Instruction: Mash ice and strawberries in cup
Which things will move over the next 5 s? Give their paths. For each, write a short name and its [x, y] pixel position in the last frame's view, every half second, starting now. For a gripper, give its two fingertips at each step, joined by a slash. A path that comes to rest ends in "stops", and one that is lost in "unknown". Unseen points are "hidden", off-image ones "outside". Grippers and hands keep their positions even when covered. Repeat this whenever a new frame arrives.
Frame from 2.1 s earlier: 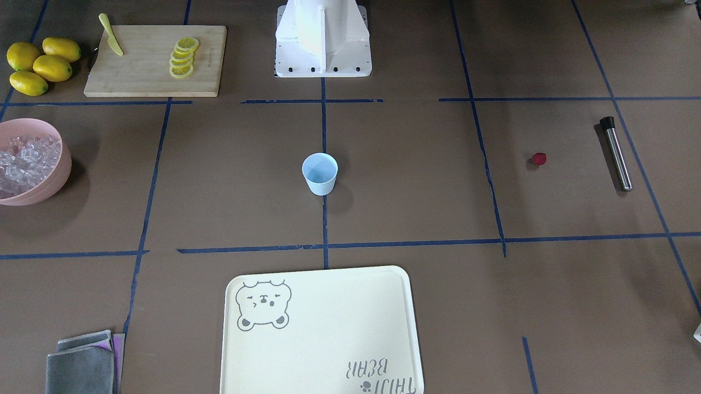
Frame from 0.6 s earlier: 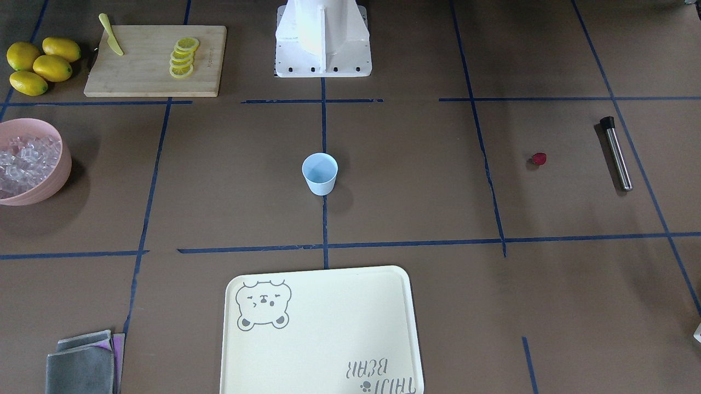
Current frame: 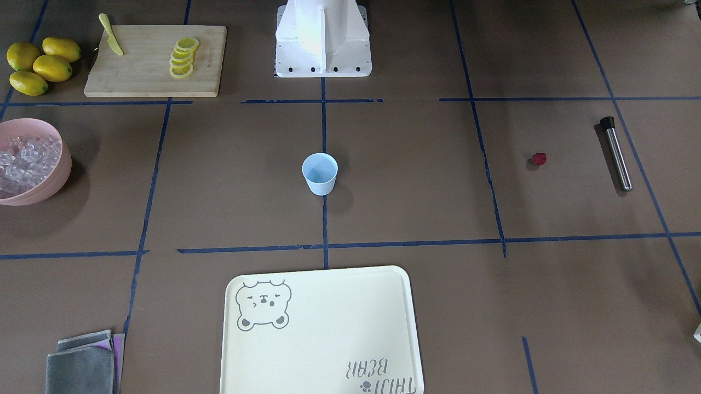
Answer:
clear ice cube: [23, 174] [23, 174] [23, 174] [23, 174] [23, 174] [23, 174] [34, 173] [125, 168] [216, 163] [304, 158] [317, 163]
robot's right gripper: outside [2, 148]/outside [22, 161]/outside [28, 169]/outside [25, 174]/outside [19, 175]/[8, 177] [32, 177]/[21, 180] [109, 169]/[98, 170] [228, 149]/[220, 148] [312, 158]/[304, 156] [325, 164]/[316, 161]

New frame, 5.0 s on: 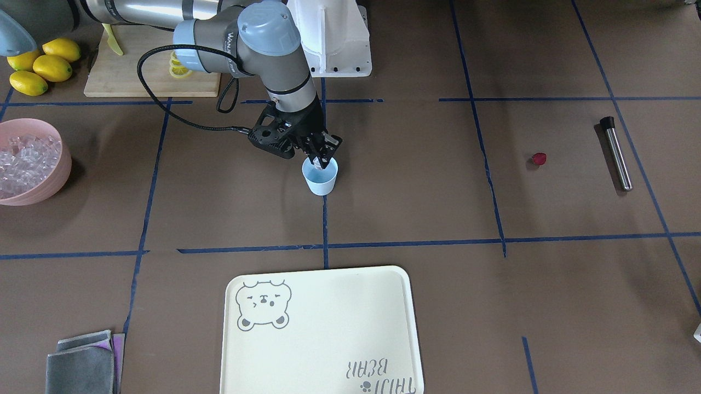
robot's right gripper: [325, 164]/[316, 161] [335, 166]/[304, 155] [280, 160]/[246, 148] [138, 150]/[101, 140] [54, 149]/[17, 133] [38, 160]/[9, 139] [34, 166]/[11, 145] [33, 166]/[13, 147] [33, 166]/[14, 148] [33, 166]/[16, 150] [33, 164]/[21, 153]

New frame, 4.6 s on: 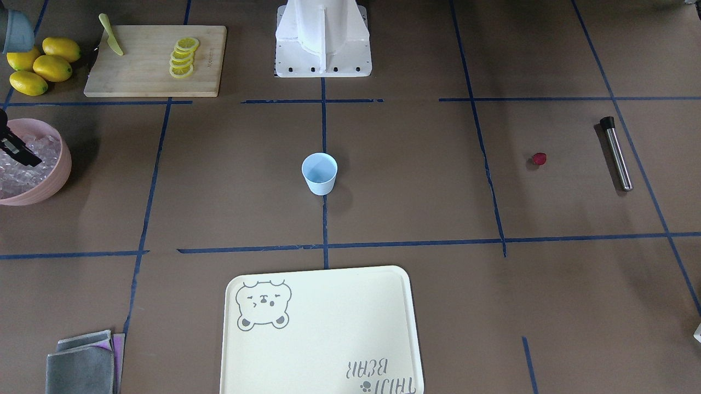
clear ice cube: [33, 165] [37, 160] [42, 156] [109, 148] [199, 142] [313, 157] [318, 165] [318, 172] [319, 178] stops
robot's right gripper: [33, 166]/[17, 151] [33, 162]/[23, 153] [39, 158]/[30, 151] [84, 152]/[75, 146] [211, 142]/[202, 138] [318, 156]/[309, 152] [333, 163]/[323, 158] [332, 164]/[321, 159] [334, 165]/[316, 155] [267, 159]/[248, 149] [126, 138]/[100, 131]

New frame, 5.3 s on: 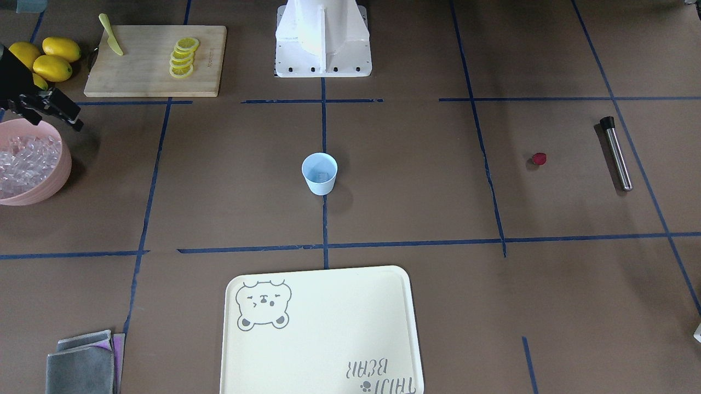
clear ice cube: [16, 162] [16, 162] [16, 162] [16, 162] [16, 159] [15, 156] [59, 149] [158, 143] [222, 150] [287, 157] [321, 168]
robot's right gripper: [77, 131]/[38, 126] [41, 147]/outside [27, 151]/outside [25, 161]/outside [19, 163]/outside [10, 161]/outside [48, 157]/[38, 156] [188, 140]/[181, 138] [303, 149]/[295, 146] [329, 162]/[321, 159] [330, 164]/[320, 159]

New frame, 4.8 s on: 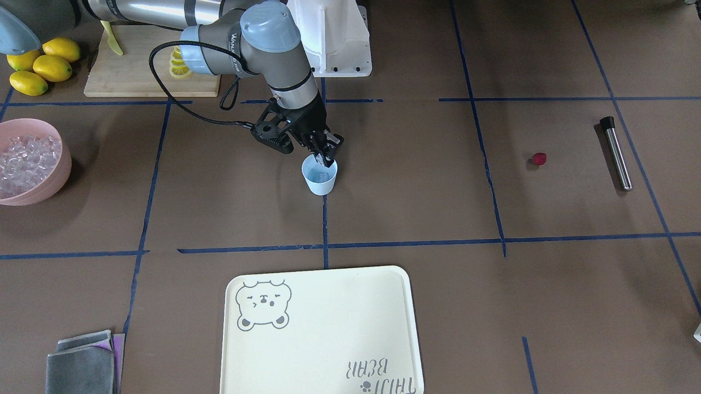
red strawberry: [539, 159] [539, 159] [539, 159] [539, 159] [539, 159] [539, 159] [539, 159] [539, 159] [530, 156] [466, 151] [368, 146]
clear ice cube: [321, 161] [322, 176] stops
robot's left gripper: outside outside outside [662, 133]/[626, 128] [579, 144]/[546, 143] [564, 155]/[530, 156] [559, 157]/[526, 159] [552, 160]/[520, 161] [537, 161]/[525, 161] [477, 152]/[466, 152] [360, 146]/[349, 146]
robot's right gripper: [329, 163]/[321, 160] [332, 165]/[315, 158] [275, 161]/[245, 147] [104, 138]/[71, 128] [40, 133]/[2, 128] stops

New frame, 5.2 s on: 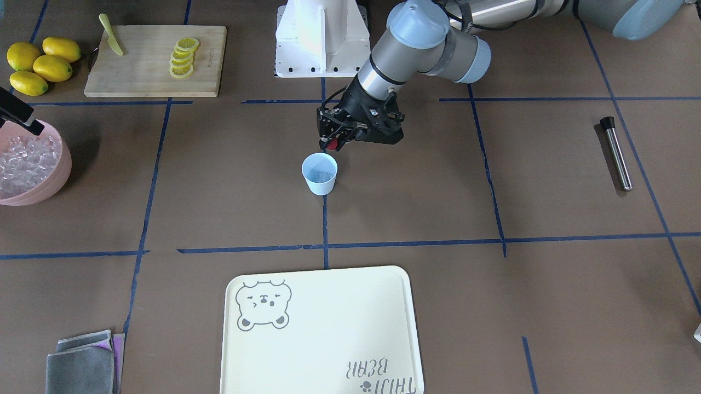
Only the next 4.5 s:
red strawberry: [332, 144] [327, 150] [322, 156] [320, 164] [318, 173] [317, 180] stops
robot's left gripper: [334, 149]/[322, 148] [321, 158]/[308, 156] [324, 164]/[311, 162] [328, 164]/[307, 161] [347, 161]/[322, 157] [485, 161]/[461, 154] [626, 168]/[600, 161] [681, 178]/[650, 174] [675, 177]/[644, 176] [650, 174]/[619, 171]
robot's right gripper: [37, 134]/outside [37, 134]/outside [38, 134]/[0, 129] [37, 135]/[0, 130] [37, 136]/outside [36, 136]/outside [23, 134]/outside outside outside outside

